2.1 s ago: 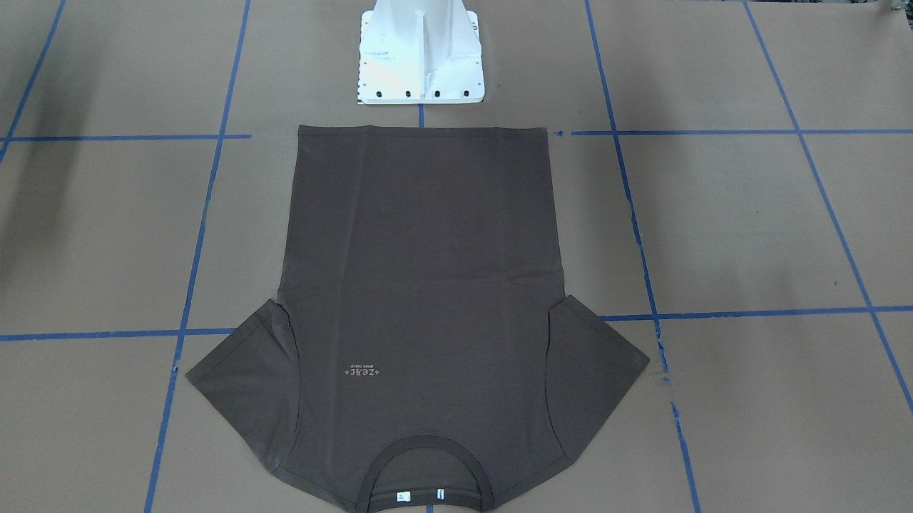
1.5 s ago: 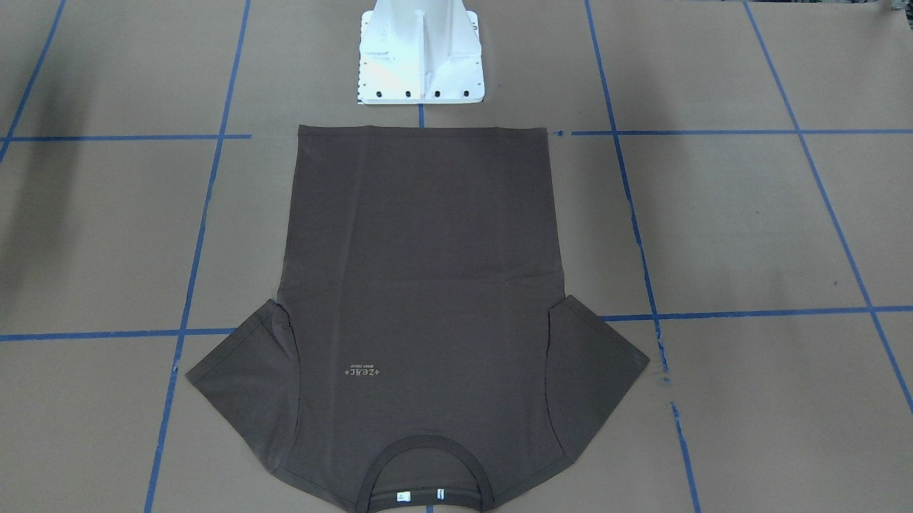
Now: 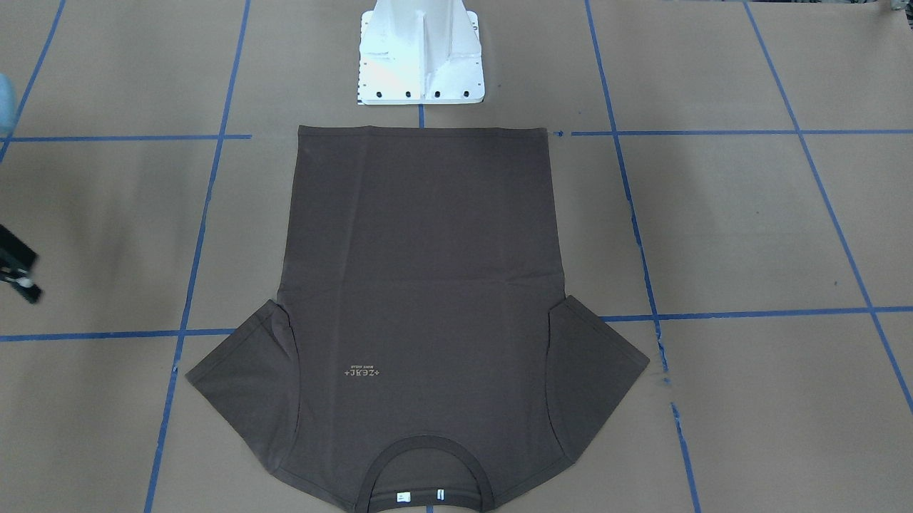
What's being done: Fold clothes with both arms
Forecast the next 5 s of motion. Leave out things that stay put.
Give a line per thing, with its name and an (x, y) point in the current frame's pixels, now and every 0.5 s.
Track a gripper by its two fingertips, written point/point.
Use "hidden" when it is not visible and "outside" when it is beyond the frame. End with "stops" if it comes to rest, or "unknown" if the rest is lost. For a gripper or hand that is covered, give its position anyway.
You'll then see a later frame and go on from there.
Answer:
robot's right gripper: (36, 300)/outside (193, 361)/(137, 370) (216, 372)/(171, 378) (220, 370)/(179, 375) (218, 372)/(178, 376) (218, 373)/(181, 377) (209, 377)/(196, 378) (229, 383)/(227, 383) (288, 381)/(287, 381) (318, 376)/(316, 376) (361, 374)/(316, 372)

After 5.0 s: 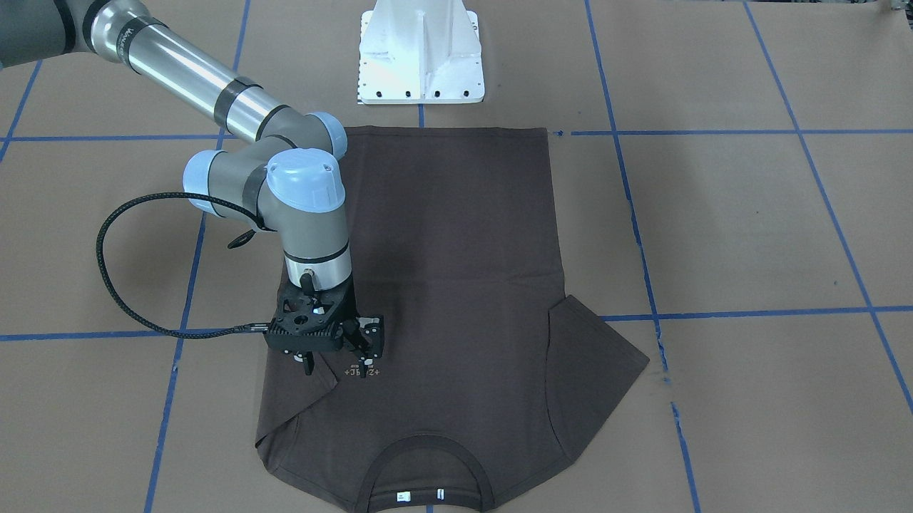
robot's left gripper: outside outside/(851, 228) (764, 313)/(717, 301) (690, 354)/(659, 351) (668, 366)/(640, 364) (659, 365)/(635, 364) (655, 363)/(631, 363) (651, 361)/(628, 361) (645, 361)/(631, 360) (637, 360)/(630, 359) (612, 357)/(611, 356)
robot's right gripper: (362, 374)/(316, 372) (309, 372)/(244, 377) (155, 357)/(83, 375) (82, 345)/(8, 368) (76, 343)/(2, 367) stops

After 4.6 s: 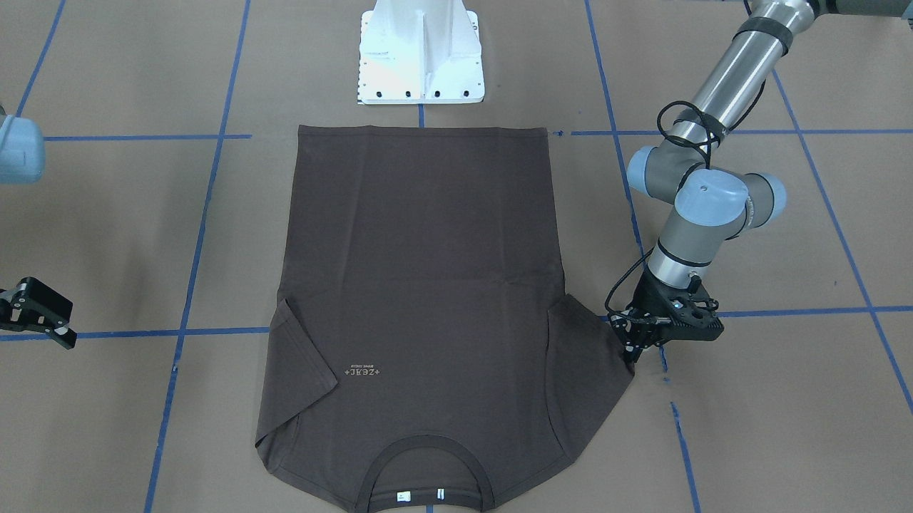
robot's left gripper: (631, 359)/(628, 359) (605, 356)/(604, 356) (546, 345)/(544, 345) (528, 351)/(526, 351) (526, 353)/(517, 354) (547, 340)/(502, 338) (557, 271)/(508, 261) (559, 201)/(516, 192) (570, 153)/(531, 148) (553, 139)/(532, 138) (551, 137)/(530, 137)
robot's right gripper: (72, 344)/outside (72, 344)/outside (72, 344)/outside (72, 344)/outside (73, 343)/outside (128, 319)/(61, 335) (242, 222)/(188, 228) (297, 147)/(253, 148) (312, 120)/(271, 121) stops

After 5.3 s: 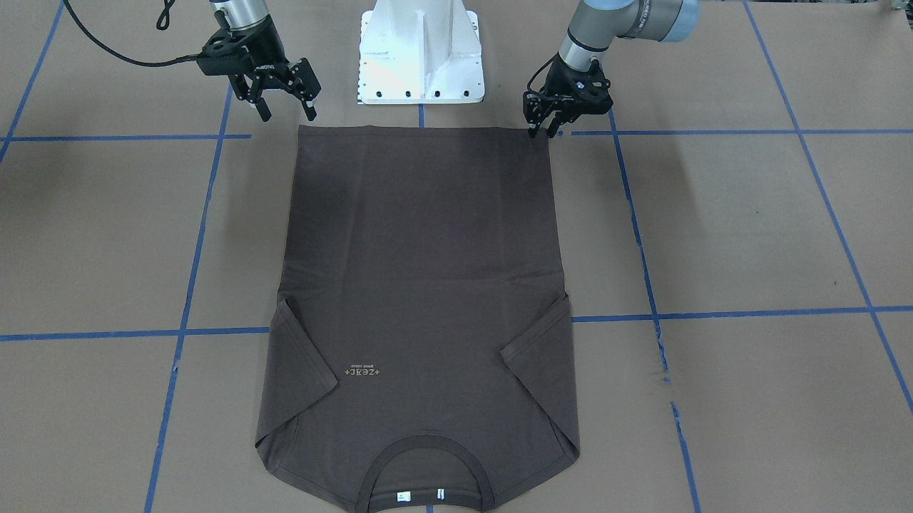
dark brown T-shirt: (421, 321) (421, 321) (421, 321) (421, 321) (421, 321) (421, 321) (421, 321) (421, 321) (421, 308) (423, 281) (424, 255)
robot's left gripper: (549, 136)/(530, 137) (537, 134)/(536, 134) (530, 126)/(530, 126) (526, 123)/(526, 123) (525, 123)/(525, 122) (524, 122)/(524, 122) (523, 122)/(523, 122) (523, 122)/(523, 122) (523, 122)/(522, 122) (522, 121)/(522, 121) (522, 87)/(521, 87)
robot's right gripper: (312, 120)/(270, 121) (312, 120)/(271, 121) (308, 125)/(280, 122) (311, 132)/(284, 128) (315, 134)/(291, 130) (314, 134)/(298, 131) (311, 134)/(294, 131) (310, 134)/(294, 132) (310, 134)/(297, 132) (305, 133)/(304, 133) (299, 104)/(298, 104)

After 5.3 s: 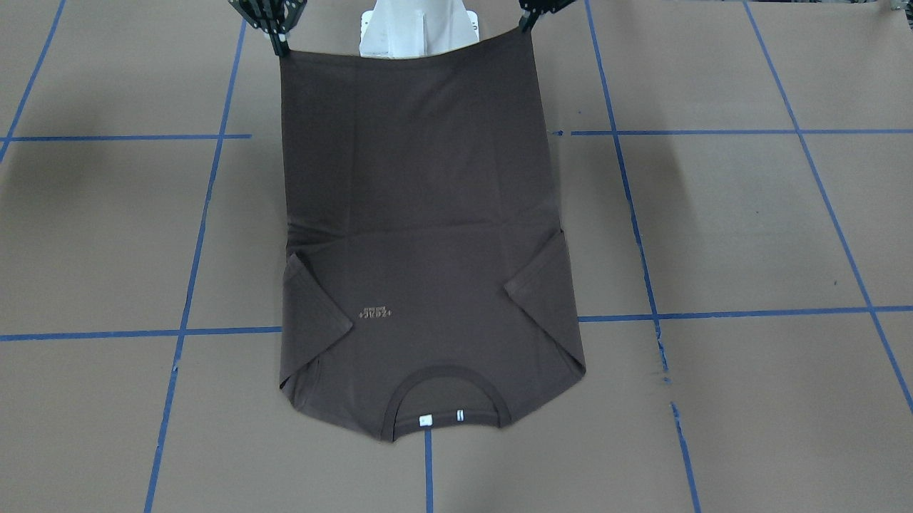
dark brown T-shirt: (425, 239) (426, 227) (427, 255) (429, 284) (434, 295) stops
robot's left gripper: (524, 29)/(523, 29) (526, 34)/(525, 33) (570, 121)/(569, 121) (582, 199)/(581, 199) (580, 263)/(579, 263) (581, 304)/(580, 304) (581, 320)/(580, 320) (598, 304)/(566, 303) (600, 228)/(553, 223) (567, 200)/(535, 200) (554, 202)/(545, 202)
robot's right gripper: (283, 54)/(282, 54) (281, 55)/(279, 55) (264, 126)/(263, 126) (253, 217)/(252, 217) (275, 306)/(274, 306) (289, 347)/(288, 346) (290, 349)/(288, 348) (307, 344)/(274, 336) (309, 327)/(253, 320) stops

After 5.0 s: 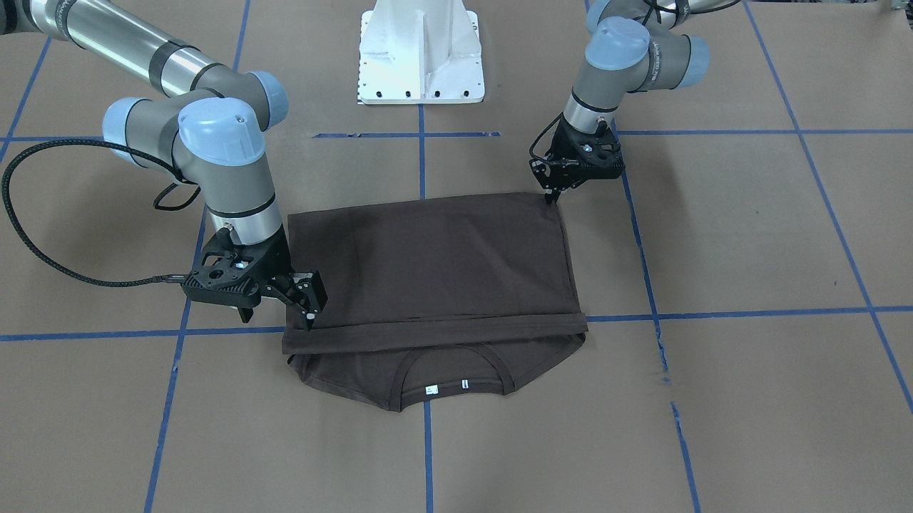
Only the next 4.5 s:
dark brown T-shirt: (434, 295) (460, 305) (487, 318) (524, 367) (537, 377) stops
robot's left gripper: (554, 202)/(545, 202) (559, 206)/(558, 206) (641, 290)/(640, 290) (684, 434)/(683, 434) (710, 463)/(693, 463) (738, 428)/(675, 418) stops
robot's right gripper: (309, 327)/(253, 320) (308, 327)/(252, 320) (308, 326)/(252, 319) (310, 323)/(255, 316) (331, 321)/(277, 313) (401, 333)/(357, 322) (424, 323)/(396, 317) (431, 316)/(404, 310) stops

